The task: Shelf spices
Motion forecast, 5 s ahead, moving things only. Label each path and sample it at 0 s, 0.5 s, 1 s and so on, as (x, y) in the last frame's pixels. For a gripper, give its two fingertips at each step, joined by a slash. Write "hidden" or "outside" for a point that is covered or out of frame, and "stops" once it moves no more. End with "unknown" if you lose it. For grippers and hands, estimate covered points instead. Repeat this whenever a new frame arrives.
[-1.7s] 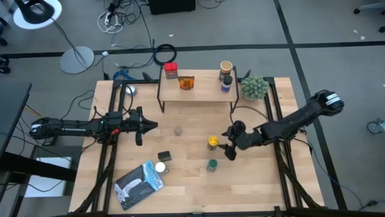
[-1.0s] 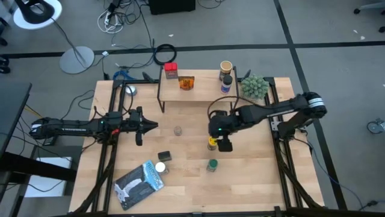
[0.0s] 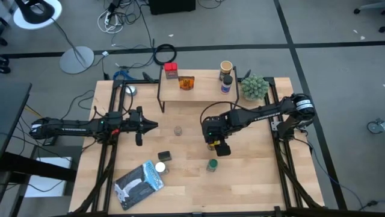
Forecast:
yellow-capped spice jar: (212, 143) (212, 143) (211, 143) (210, 139) (209, 122) (208, 94) (207, 83) stops
robot's right gripper: (215, 148)/(213, 136) (215, 148)/(212, 136) (213, 146)/(212, 138) (213, 144)/(211, 135) (210, 128)/(211, 118) (211, 94)/(215, 85) (208, 80)/(212, 73) (207, 85)/(211, 78) (206, 85)/(211, 77) (206, 80)/(211, 70) (223, 91)/(228, 82)

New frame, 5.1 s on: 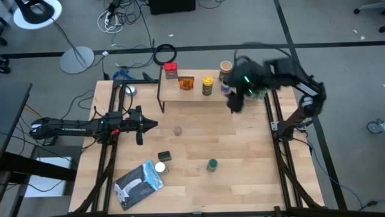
yellow-capped spice jar: (208, 86) (208, 86) (208, 86) (208, 86) (208, 86) (208, 86) (208, 86) (208, 85) (207, 79) (208, 74) (207, 74)
robot's right gripper: (226, 96)/(229, 88) (244, 119)/(245, 119) (222, 120)/(222, 119) (202, 113)/(202, 113) (205, 102)/(205, 102) (204, 96)/(204, 96) (208, 93)/(208, 93) (207, 90)/(207, 90) (208, 84)/(208, 84) (208, 79)/(208, 79) (206, 83)/(206, 83)

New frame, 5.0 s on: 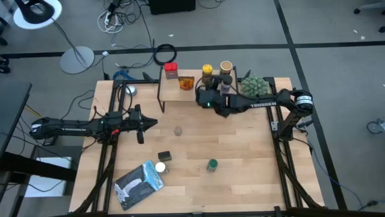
robot's right gripper: (206, 83)/(206, 83) (219, 111)/(219, 111) (234, 133)/(234, 133) (238, 142)/(238, 141) (238, 146)/(241, 143) (237, 155)/(242, 148) (226, 150)/(232, 138) (197, 147)/(198, 133) (175, 156)/(173, 143) (168, 162)/(166, 150) (167, 158)/(166, 152)

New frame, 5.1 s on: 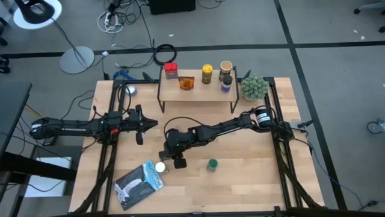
black spice tin: (165, 156) (168, 145) (171, 135) (173, 125) stops
robot's left gripper: (158, 122)/(158, 123) (158, 120)/(158, 122) (157, 119)/(158, 122) (159, 121)/(158, 127) (160, 119)/(159, 128) (167, 118)/(167, 127) (170, 117)/(169, 127) stops
robot's right gripper: (167, 156)/(166, 151) (175, 151)/(174, 145) (178, 134)/(178, 127) (175, 127)/(175, 121) stops

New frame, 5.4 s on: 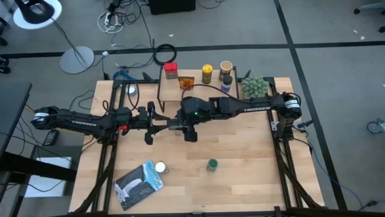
black spice tin: (174, 124) (174, 118) (172, 104) (167, 94) (169, 84) stops
robot's left gripper: (170, 118)/(170, 125) (169, 113)/(170, 119) (168, 96)/(169, 102) (163, 87)/(164, 93) (167, 79)/(168, 84) (168, 75)/(170, 80) (167, 76)/(168, 81) (166, 76)/(168, 80) (166, 75)/(168, 82) (164, 73)/(166, 80) (158, 80)/(157, 88)
robot's right gripper: (176, 129)/(176, 118) (192, 122)/(192, 110) (208, 133)/(209, 121) (221, 142)/(225, 133) stops

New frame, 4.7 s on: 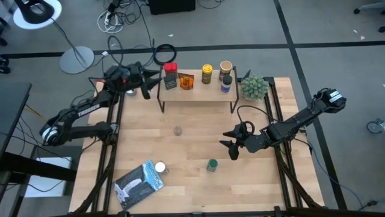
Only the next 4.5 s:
robot's left gripper: (160, 71)/(162, 78) (156, 88)/(155, 96) (152, 111)/(151, 119) (154, 117)/(154, 125) stops
robot's right gripper: (220, 141)/(223, 134) (220, 141)/(223, 135) (220, 140)/(222, 135) (220, 138)/(221, 137) (220, 137)/(220, 136) (220, 136)/(220, 136) (220, 134)/(220, 134) (217, 130)/(217, 130) stops

